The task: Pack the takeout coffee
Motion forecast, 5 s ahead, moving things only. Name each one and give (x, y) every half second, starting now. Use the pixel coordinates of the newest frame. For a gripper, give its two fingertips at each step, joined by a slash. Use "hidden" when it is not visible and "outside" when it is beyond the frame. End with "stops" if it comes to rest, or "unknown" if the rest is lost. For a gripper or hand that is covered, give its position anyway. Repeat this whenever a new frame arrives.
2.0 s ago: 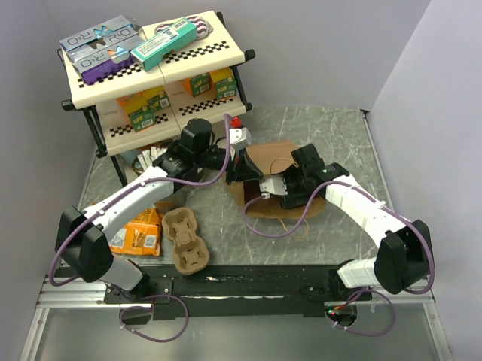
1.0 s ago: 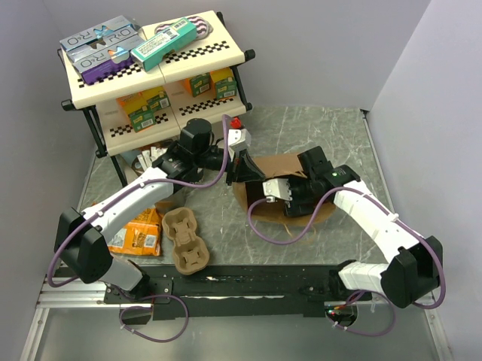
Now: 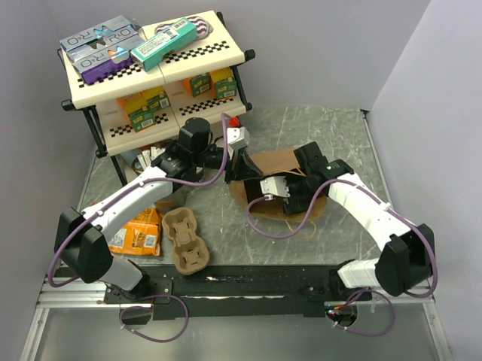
robot's right gripper: (293, 204)/(287, 179) (292, 198)/(288, 181) (294, 205)/(290, 181) (298, 213)/(288, 187) (294, 203)/(285, 179) (291, 200)/(282, 175) (288, 197)/(282, 176) (288, 195)/(285, 181) (291, 204)/(286, 177) (297, 205)/(286, 180) (300, 203)/(285, 182)

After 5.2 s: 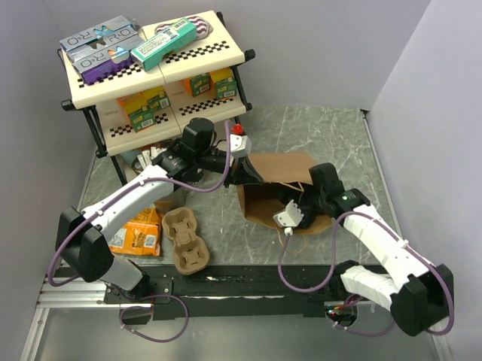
brown paper bag: (283, 192) (284, 193) (282, 190) (280, 187) (279, 184) (279, 183) (281, 187) (281, 188) (280, 186) (280, 182) (279, 195)
black lidded coffee cup: (289, 196) (291, 194) (287, 192) (283, 190) (281, 189) hidden hidden (288, 195) (283, 194) (274, 193) (272, 203)
robot's left gripper: (263, 182)/(263, 182) (263, 181)/(263, 181) (263, 180)/(263, 180) (265, 178)/(265, 178) (264, 178)/(264, 178) (265, 177)/(265, 177) (265, 176)/(265, 176) (265, 180)/(265, 180) (264, 181)/(264, 181) (261, 166)/(261, 166) (262, 168)/(262, 168)
robot's right gripper: (299, 201)/(286, 181) (303, 205)/(288, 184) (301, 201)/(288, 182) (297, 202)/(284, 179) (289, 196)/(277, 176) (283, 191)/(279, 180) (286, 201)/(281, 179) (295, 209)/(285, 185) (293, 194)/(282, 173) (291, 185)/(284, 158) (295, 208)/(287, 180)

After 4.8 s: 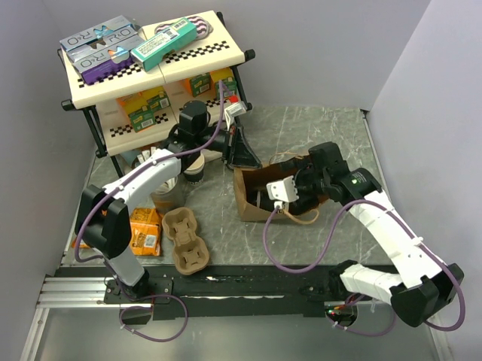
brown paper bag: (279, 187) (280, 202) (282, 210) (282, 209) (279, 207) (278, 206) (277, 198) (277, 193) (278, 194) stops
black lidded coffee cup: (271, 199) (273, 207) (276, 205) (274, 210) hidden hidden hidden (269, 206) hidden hidden hidden
robot's left gripper: (262, 167)/(262, 167) (259, 172)/(259, 172) (263, 186)/(263, 186) (265, 188)/(265, 188) (264, 181)/(264, 181) (260, 174)/(260, 174) (261, 172)/(261, 172) (261, 167)/(261, 167) (261, 165)/(261, 165) (260, 174)/(260, 174) (258, 170)/(258, 170)
robot's right gripper: (294, 197)/(287, 169) (287, 218)/(282, 189) (286, 216)/(286, 189) (280, 226)/(279, 197) (267, 235)/(265, 206) (262, 231)/(262, 205) (265, 218)/(266, 204) (273, 213)/(274, 198) (273, 217)/(276, 189) (265, 222)/(268, 194) (263, 221)/(264, 195)

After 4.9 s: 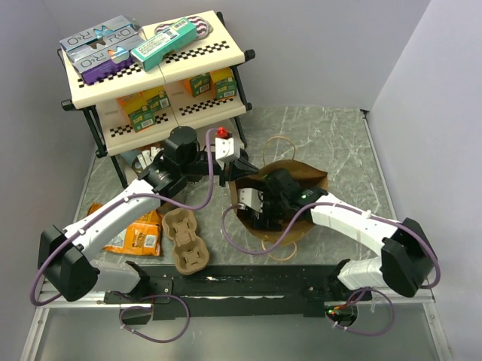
brown paper bag: (277, 199) (276, 190) (275, 182) (273, 170) (273, 163) stops
black lidded coffee cup: hidden (268, 199) (269, 187) (279, 162) (289, 168) (286, 185) (287, 184) (286, 182) (284, 180) (275, 179) (248, 159)
robot's left gripper: (259, 172)/(259, 172) (257, 168)/(257, 168) (256, 156)/(256, 157) (245, 122)/(254, 140) (243, 129)/(240, 166) (269, 152)/(265, 189) (274, 157)/(269, 195) (278, 159)/(273, 194) (276, 161)/(272, 192) (268, 164)/(265, 194) (252, 162)/(249, 193)
robot's right gripper: (264, 223)/(266, 197) (266, 214)/(266, 195) (272, 195)/(274, 173) (280, 173)/(289, 149) (285, 183)/(294, 156) (284, 200)/(289, 174) (285, 197)/(291, 171) (284, 195)/(290, 169) (284, 195)/(290, 168) (287, 192)/(299, 156) (303, 95)/(322, 67)

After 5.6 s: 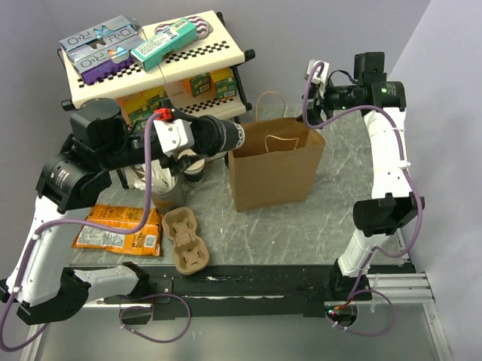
brown paper bag: (274, 164) (274, 164) (274, 168) (273, 176) (265, 178) (268, 185) (273, 192) (280, 192) (270, 200) (264, 204) (259, 203)
black lidded coffee cup: (216, 136) (215, 123) (232, 119) (248, 135) (243, 178) hidden hidden hidden hidden hidden hidden
robot's left gripper: (198, 120)/(208, 152) (196, 108)/(209, 138) (217, 104)/(226, 133) (240, 117)/(244, 147) (226, 162)/(227, 196) (250, 166)/(249, 196) (266, 167)/(264, 196) (262, 172)/(258, 199) (256, 182)/(250, 206) (252, 185)/(245, 207) (250, 183)/(242, 205)
robot's right gripper: (295, 120)/(300, 98) (290, 123)/(293, 107) (293, 125)/(293, 125) (294, 159)/(294, 159) (295, 167)/(295, 167) (301, 168)/(301, 168) (306, 172)/(306, 172) (307, 160)/(307, 160) (297, 181)/(297, 181) (291, 189)/(291, 189) (287, 194)/(287, 194)

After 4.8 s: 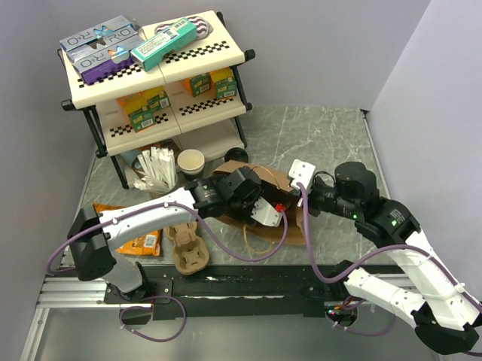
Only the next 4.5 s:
robot's left gripper: (251, 182)/(245, 204) (249, 182)/(242, 204) (251, 178)/(244, 199) (254, 177)/(248, 198) (252, 176)/(247, 198) (253, 177)/(249, 199) (253, 178)/(250, 200) (244, 174)/(244, 197) (248, 176)/(247, 199) (254, 176)/(253, 198)

